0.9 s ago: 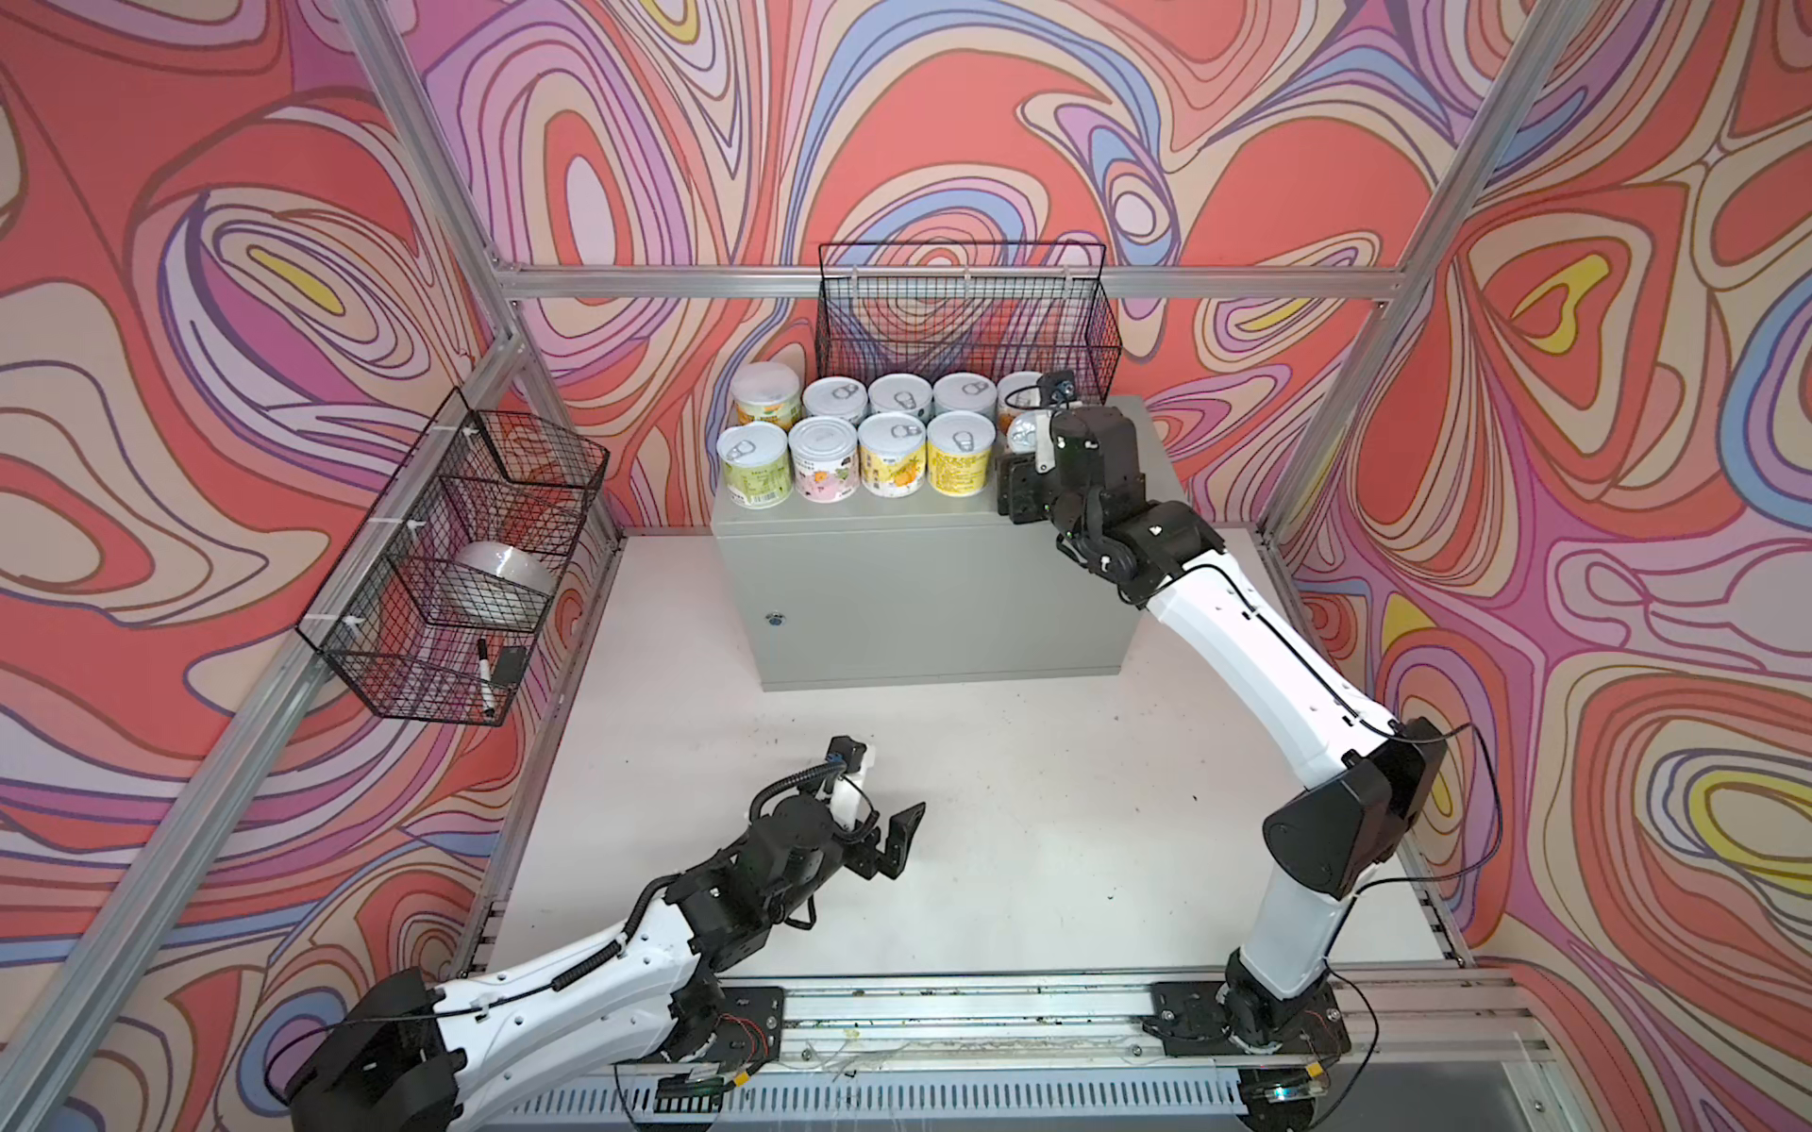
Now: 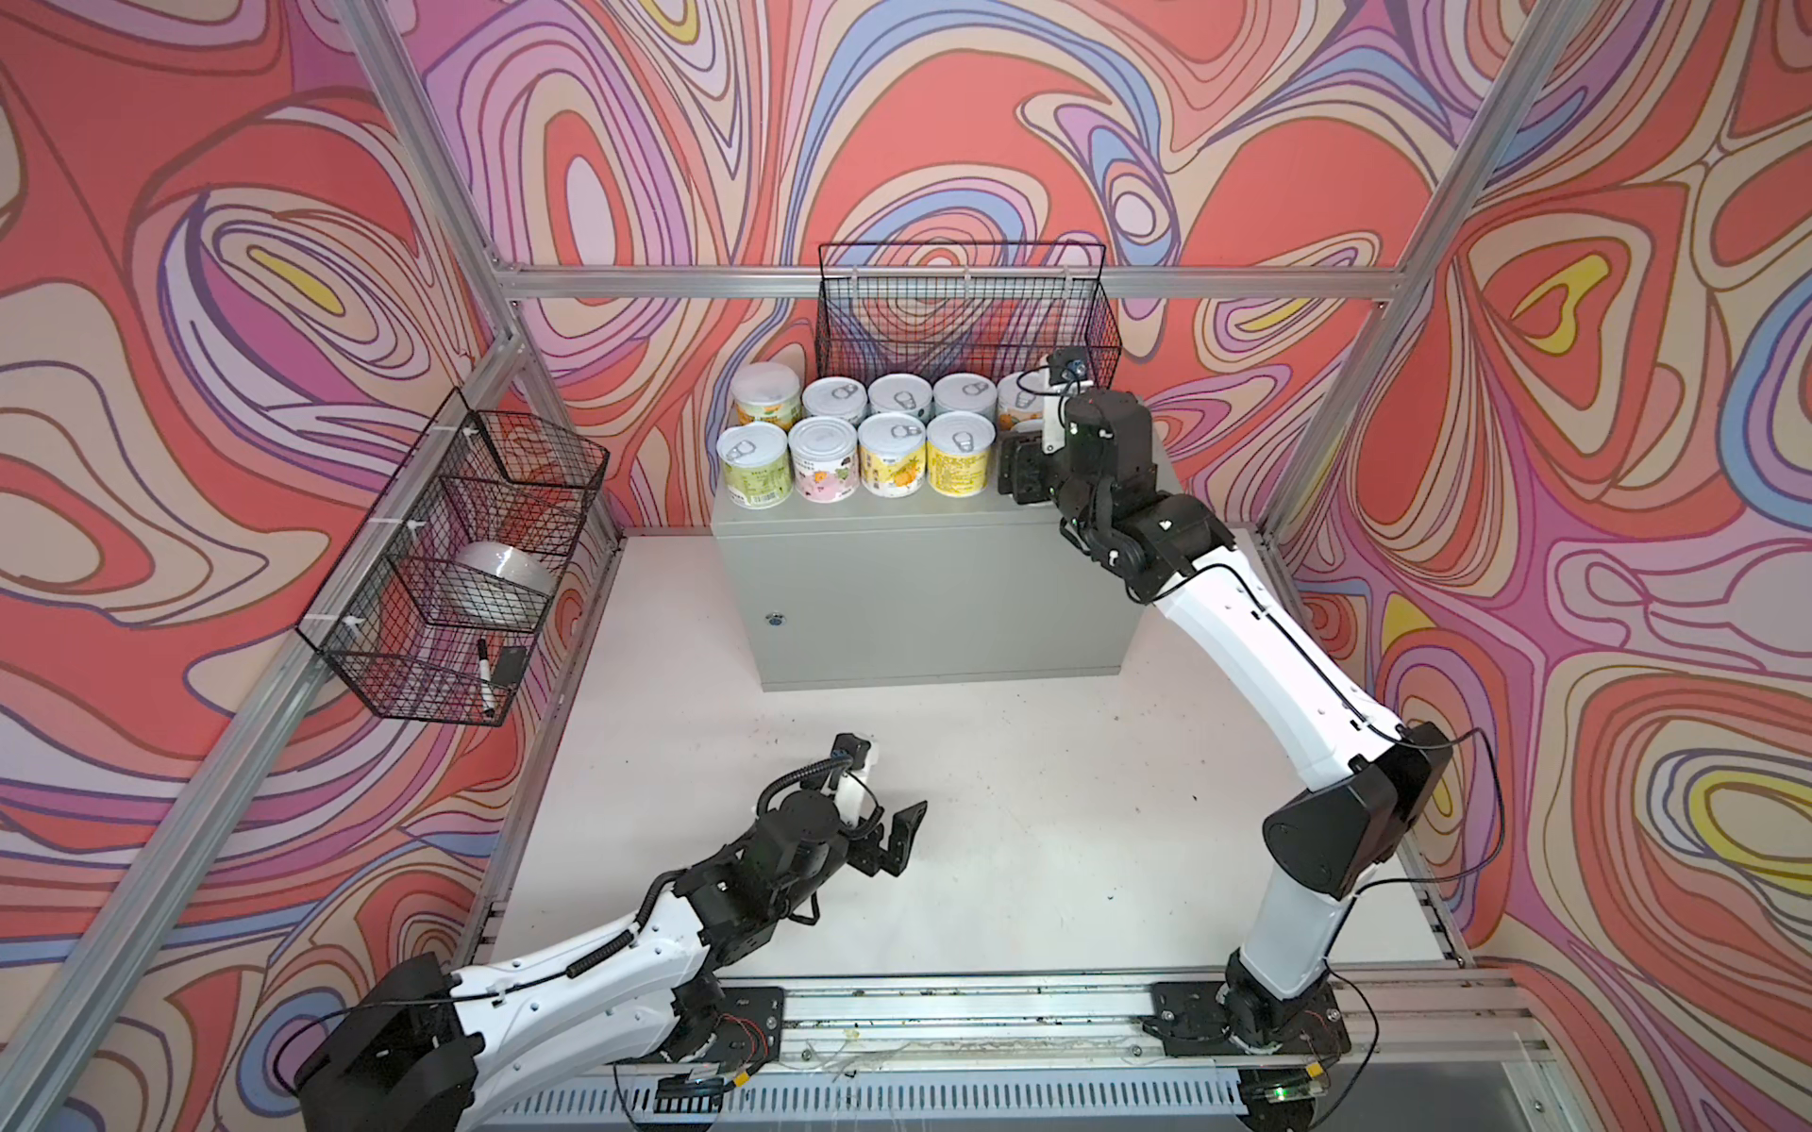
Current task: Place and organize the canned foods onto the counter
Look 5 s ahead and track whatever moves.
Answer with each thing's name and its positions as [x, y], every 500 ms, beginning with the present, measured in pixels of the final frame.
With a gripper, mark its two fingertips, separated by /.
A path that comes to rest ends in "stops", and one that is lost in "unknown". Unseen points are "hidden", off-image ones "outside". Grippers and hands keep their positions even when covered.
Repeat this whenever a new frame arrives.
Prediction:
robot's left gripper: [860, 772]/[924, 805] [863, 770]/[927, 803] [866, 766]/[930, 800] [866, 766]/[930, 799] [862, 764]/[927, 797] [844, 762]/[912, 792] [737, 716]/[819, 723] [661, 729]/[738, 716] [668, 711]/[740, 700] [674, 685]/[745, 675] [678, 689]/[747, 680]
robot's right gripper: [1002, 436]/[1068, 427] [1011, 412]/[1080, 404] [1083, 433]/[1125, 432] [1058, 479]/[1090, 479] [1038, 478]/[1068, 478] [1048, 493]/[1080, 493] [1118, 678]/[1191, 684] [1105, 681]/[1179, 681] [1137, 668]/[1212, 673] [1154, 650]/[1221, 659] [1150, 651]/[1217, 660]

